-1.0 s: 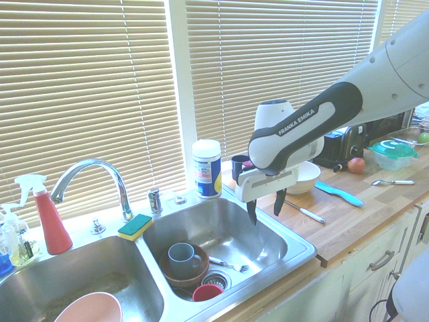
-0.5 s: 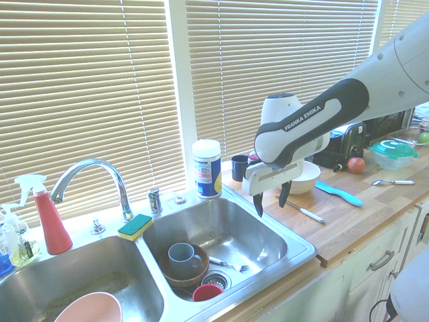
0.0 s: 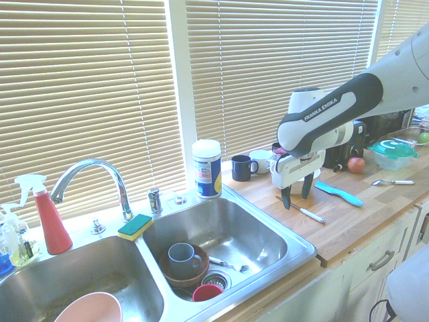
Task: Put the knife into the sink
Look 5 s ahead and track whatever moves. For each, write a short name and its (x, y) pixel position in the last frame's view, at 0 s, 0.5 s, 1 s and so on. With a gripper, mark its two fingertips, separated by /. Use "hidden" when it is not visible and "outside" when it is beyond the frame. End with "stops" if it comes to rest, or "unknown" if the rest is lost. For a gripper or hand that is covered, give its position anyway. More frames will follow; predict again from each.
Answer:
silver table knife: (302, 209) (302, 209) (302, 209) (302, 209) (302, 209) (303, 210) (297, 207) (281, 196) (265, 185) (239, 193) (224, 223)
robot gripper: (288, 209)/(304, 199) (301, 215)/(318, 205) (315, 221)/(331, 212) (307, 221)/(323, 212) (302, 220)/(317, 211) (307, 218)/(315, 214) (303, 215)/(307, 212) (288, 205)/(292, 203) (273, 196)/(277, 193) (247, 204)/(252, 201) (229, 233)/(234, 231)

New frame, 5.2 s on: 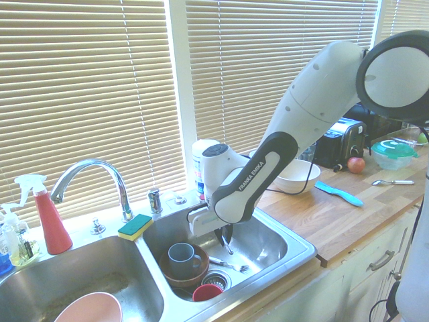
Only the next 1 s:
silver table knife: (220, 236) (219, 245) (218, 253)
robot gripper: (223, 246)/(228, 243) (223, 254)/(227, 252) (222, 262)/(226, 260)

